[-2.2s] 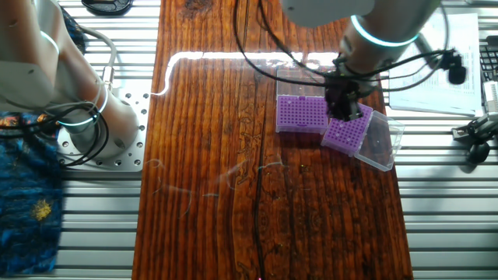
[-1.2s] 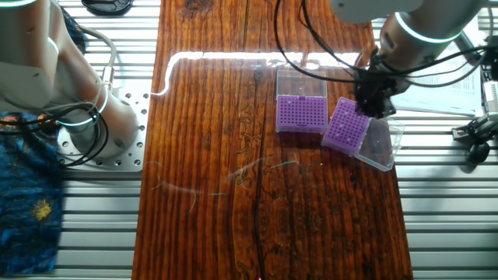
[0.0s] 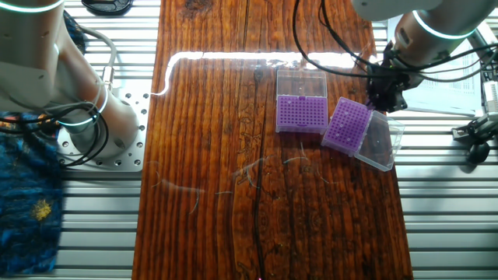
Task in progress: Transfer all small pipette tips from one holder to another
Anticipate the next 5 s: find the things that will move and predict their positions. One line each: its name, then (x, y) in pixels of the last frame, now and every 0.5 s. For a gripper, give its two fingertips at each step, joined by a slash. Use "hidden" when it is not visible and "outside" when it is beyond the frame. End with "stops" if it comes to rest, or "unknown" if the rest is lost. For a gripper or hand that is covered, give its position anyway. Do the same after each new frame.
small clear pipette tip: (363, 111) (363, 111) (363, 111) (363, 111) (360, 111) (344, 113) (330, 110) (320, 108) (308, 106) (299, 107) (293, 107)
gripper: (370, 108)/(371, 109) (370, 108)/(370, 109) (369, 109)/(369, 110) (367, 106)/(370, 113) (364, 107)/(367, 114) (342, 108)/(345, 115) (327, 106)/(330, 113) (323, 102)/(326, 109) (307, 99)/(310, 106) (298, 100)/(300, 107) (293, 100)/(295, 107)

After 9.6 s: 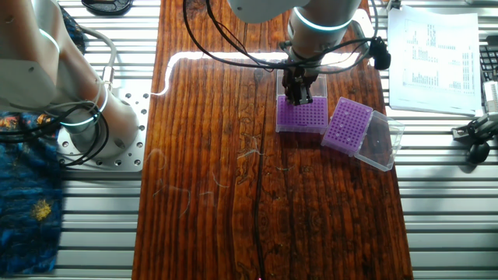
gripper: (290, 102)/(291, 104) (290, 103)/(291, 103) (291, 103)/(291, 103) (291, 103)/(291, 104) (290, 101)/(292, 108) (290, 102)/(292, 109) (289, 102)/(291, 109) (289, 103)/(291, 109) (290, 105)/(290, 106) (293, 99)/(293, 100) (307, 95)/(308, 96)

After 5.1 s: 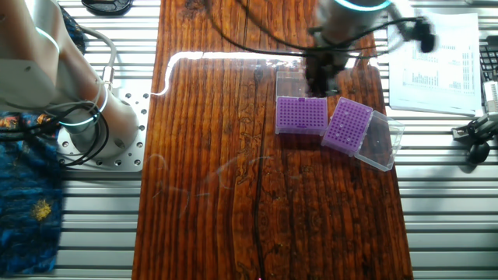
gripper: (313, 95)/(313, 96) (343, 102)/(344, 103) (357, 112)/(357, 112) (357, 116)/(358, 117) (357, 111)/(357, 112) (357, 111)/(357, 111) (357, 111)/(358, 112) (357, 110)/(358, 110) stops

